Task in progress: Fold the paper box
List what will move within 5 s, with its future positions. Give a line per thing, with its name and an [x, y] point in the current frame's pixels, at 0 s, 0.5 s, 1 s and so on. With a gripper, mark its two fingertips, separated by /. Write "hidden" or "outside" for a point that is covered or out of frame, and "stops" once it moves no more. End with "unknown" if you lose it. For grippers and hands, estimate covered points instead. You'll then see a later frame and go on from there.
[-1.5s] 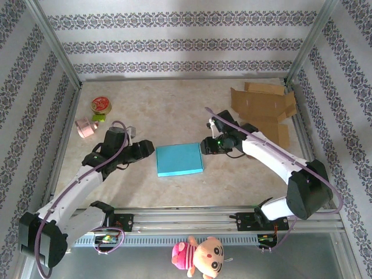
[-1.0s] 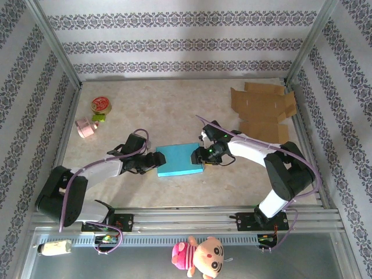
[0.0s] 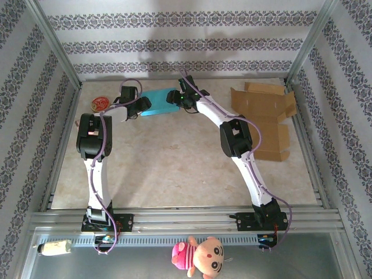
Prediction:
teal paper box: [159, 102] [159, 102] [159, 102] [159, 102] [159, 102] [150, 103] [142, 104] stops
brown cardboard box: [263, 120] [263, 120] [263, 120] [256, 119] [229, 121] [202, 134] [188, 146] [189, 145] [192, 140] [192, 139] [188, 126]
robot's left gripper: [139, 109]/[148, 104] [133, 106]/[148, 98] [164, 128]/[180, 127] [163, 133]/[179, 131] [163, 128]/[179, 126] [146, 131]/[164, 126] [151, 129]/[162, 125] [164, 121]/[164, 121] [166, 114]/[166, 114] [167, 113]/[167, 113] [156, 100]/[166, 105]
robot's right gripper: [170, 99]/[180, 103] [210, 79]/[228, 83] [267, 102]/[286, 107] [268, 111]/[281, 115] [260, 119]/[260, 119] [219, 133]/[220, 133] [214, 140]/[215, 140] [211, 122]/[226, 122] [213, 88]/[227, 82] [218, 108]/[221, 107] [215, 97]/[215, 97]

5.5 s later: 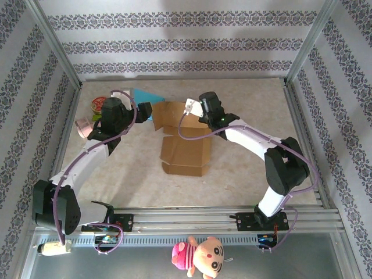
brown cardboard box: [185, 135] [183, 140] [182, 144] [184, 144] [185, 145] [186, 143] [187, 142] [189, 141] [188, 140] [187, 140] [187, 135]
robot's left gripper: [136, 104]/[149, 104] [153, 108]/[162, 105] [161, 113]/[168, 110] [164, 113]/[170, 110] [165, 112]/[170, 110] [151, 126]/[158, 126] [158, 139]/[167, 140] [166, 136]/[171, 136] [173, 137]/[178, 136] [143, 110]/[154, 110] [152, 119]/[152, 119]
robot's right gripper: [206, 104]/[206, 104] [203, 114]/[204, 113] [201, 110]/[201, 109] [199, 109]/[199, 108] [197, 112]/[197, 110] [196, 109]/[196, 108] [197, 107]/[197, 107] stops

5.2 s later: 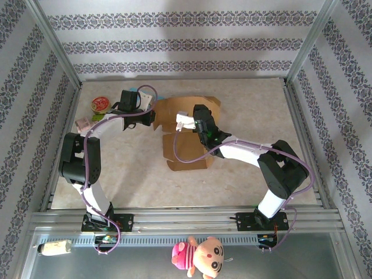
robot's left gripper: [154, 116]/[154, 116] [153, 116]/[153, 116] [154, 115]/[154, 115] [156, 111]/[156, 111] [162, 120]/[162, 120] [161, 115]/[161, 115] [171, 118]/[171, 118] [170, 121]/[170, 121] [175, 125]/[175, 125] [171, 132]/[178, 133] [149, 115]/[159, 120]
robot's right gripper: [197, 112]/[197, 107] [204, 110]/[210, 91] [194, 105]/[195, 101] [190, 98]/[190, 97] [192, 103]/[192, 103] [196, 100]/[196, 100] [199, 99]/[199, 99] [198, 111]/[198, 111] stops

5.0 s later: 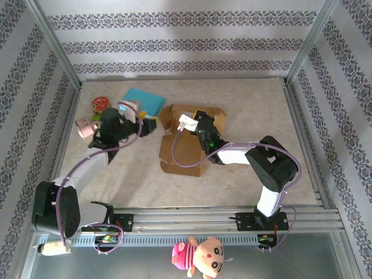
brown cardboard box: [188, 138] [188, 138] [189, 139] [189, 139] [187, 139] [186, 138] [184, 138] [181, 138] [178, 139] [174, 140] [170, 142]
robot's left gripper: [147, 114]/[157, 119] [145, 116]/[152, 122] [169, 122]/[171, 128] [171, 120]/[174, 125] [174, 116]/[175, 117] [177, 113]/[177, 114] [176, 111]/[177, 112] [175, 111]/[177, 112] [174, 112]/[179, 114] [173, 107]/[179, 111] [174, 111]/[177, 112]
robot's right gripper: [197, 112]/[197, 112] [197, 112]/[197, 112] [197, 112]/[197, 112] [197, 113]/[197, 112] [199, 113]/[199, 113] [198, 113]/[198, 113] [193, 113]/[194, 111] [193, 113]/[194, 112] [194, 113]/[195, 112] [197, 115]/[198, 114] [197, 120]/[197, 119]

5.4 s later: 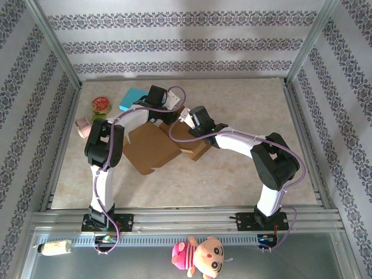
brown cardboard box: [167, 143] [167, 144] [168, 145] [168, 146] [168, 146] [168, 146] [168, 146] [168, 145] [168, 145] [174, 143] [180, 136]
robot's left gripper: [176, 117]/[177, 117] [175, 121]/[176, 122] [177, 127]/[177, 127] [175, 124]/[178, 127] [175, 123]/[181, 127] [172, 122]/[177, 127] [171, 129]/[172, 130] [171, 128]/[172, 129] [171, 124]/[177, 130] [150, 105]/[165, 111] [134, 102]/[152, 105]
robot's right gripper: [195, 122]/[196, 121] [194, 124]/[194, 124] [187, 134]/[195, 123] [189, 130]/[205, 120] [188, 132]/[205, 123] [189, 133]/[205, 124] [189, 134]/[205, 126] [192, 137]/[208, 129] [195, 133]/[201, 130] [198, 113]/[198, 112] [186, 98]/[186, 98]

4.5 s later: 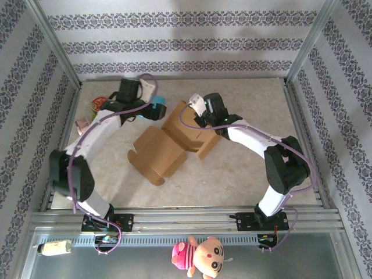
brown cardboard box: [174, 143] [180, 136] [177, 148] [183, 128] [184, 125] [182, 128] [182, 128] [181, 129] [180, 129] [181, 128] [182, 127]
robot's left gripper: [149, 104]/[164, 111] [134, 102]/[152, 105] [142, 108]/[159, 108] [142, 101]/[158, 97] [154, 106]/[168, 99] [162, 103]/[171, 97] stops
robot's right gripper: [198, 112]/[198, 111] [186, 98]/[186, 98] [183, 116]/[183, 112] [183, 95]/[183, 95] [182, 101]/[182, 100] [181, 103]/[181, 101] [180, 114]/[179, 104] [190, 86]/[207, 81] [196, 108]/[212, 115] [194, 102]/[207, 110] [190, 100]/[201, 108]

